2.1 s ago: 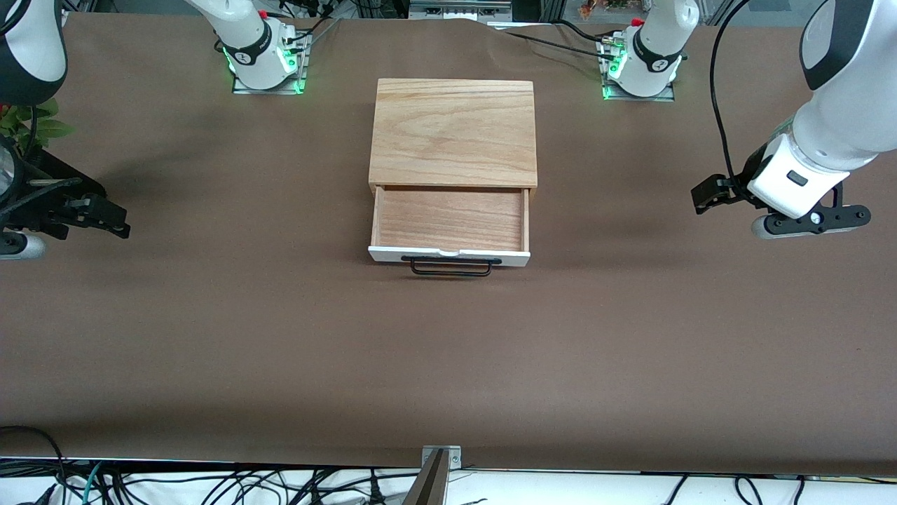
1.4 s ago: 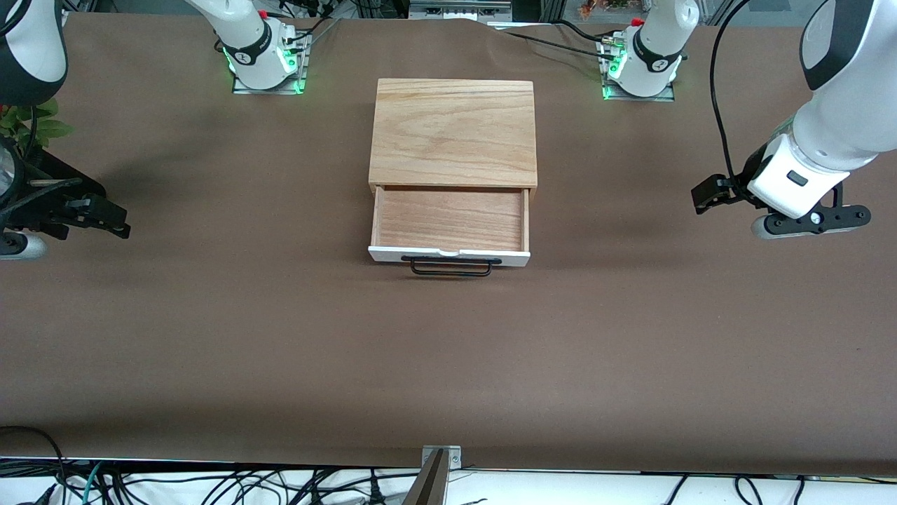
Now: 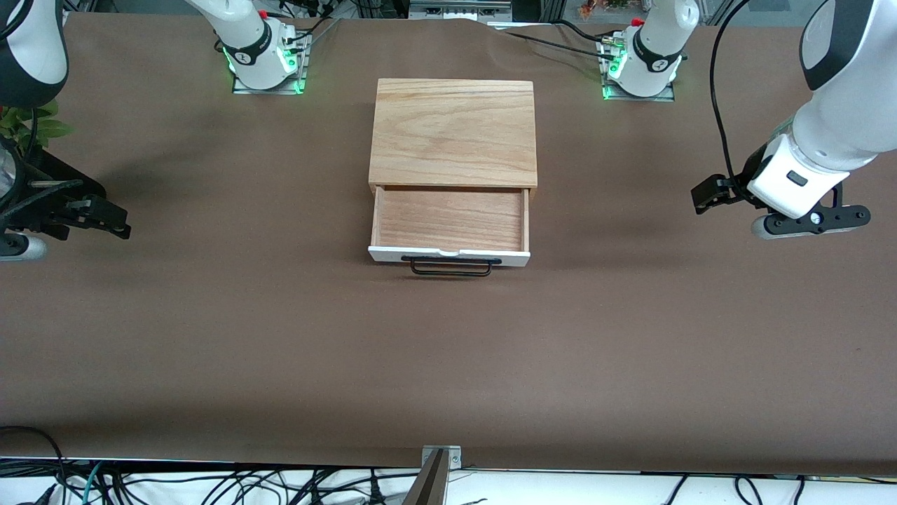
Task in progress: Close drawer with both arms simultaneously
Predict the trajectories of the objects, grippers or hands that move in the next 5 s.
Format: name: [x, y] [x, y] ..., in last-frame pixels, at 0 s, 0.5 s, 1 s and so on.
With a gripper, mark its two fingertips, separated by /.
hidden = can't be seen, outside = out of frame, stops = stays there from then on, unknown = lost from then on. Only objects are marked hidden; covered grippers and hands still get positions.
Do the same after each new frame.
robot's left gripper: [698, 208]/[752, 203] [698, 208]/[752, 203] [698, 208]/[752, 203] [694, 208]/[748, 202] [691, 208]/[744, 203] [640, 233]/[690, 233] [544, 282]/[585, 285] [508, 276]/[546, 280] [502, 267]/[539, 272] [504, 263]/[542, 267] [505, 258]/[543, 263]
robot's right gripper: [70, 236]/[126, 235] [70, 236]/[126, 235] [70, 236]/[126, 235] [70, 236]/[126, 235] [101, 246]/[153, 243] [187, 276]/[233, 270] [267, 298]/[307, 290] [316, 296]/[355, 285] [342, 287]/[379, 274] [364, 276]/[400, 261] [377, 270]/[412, 254]

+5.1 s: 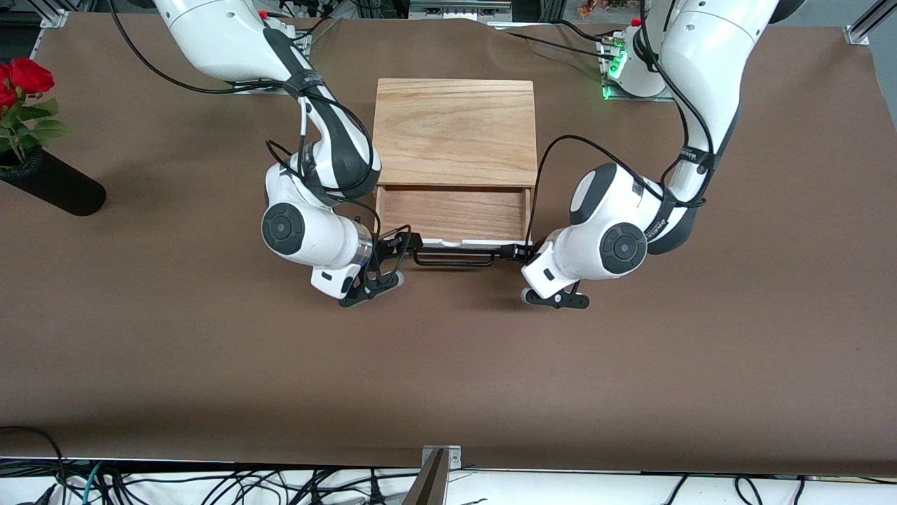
white-fronted wooden drawer: [450, 217] [451, 200] [451, 188] [452, 182] [452, 177] stops
robot's left gripper: [505, 254]/[543, 259] [509, 233]/[547, 239] [508, 210]/[547, 219] [505, 196]/[544, 205] [507, 204]/[547, 213] [508, 203]/[547, 214] [509, 196]/[547, 207] [511, 201]/[550, 212] [558, 222]/[603, 230] [635, 234]/[685, 241] [711, 225]/[767, 227]
robot's right gripper: [379, 267]/[414, 251] [381, 247]/[416, 233] [380, 231]/[414, 217] [380, 226]/[414, 212] [388, 216]/[424, 205] [388, 209]/[424, 199] [389, 203]/[425, 193] [390, 202]/[426, 193] [369, 233]/[407, 222] [296, 282]/[339, 273] [178, 302]/[228, 302]

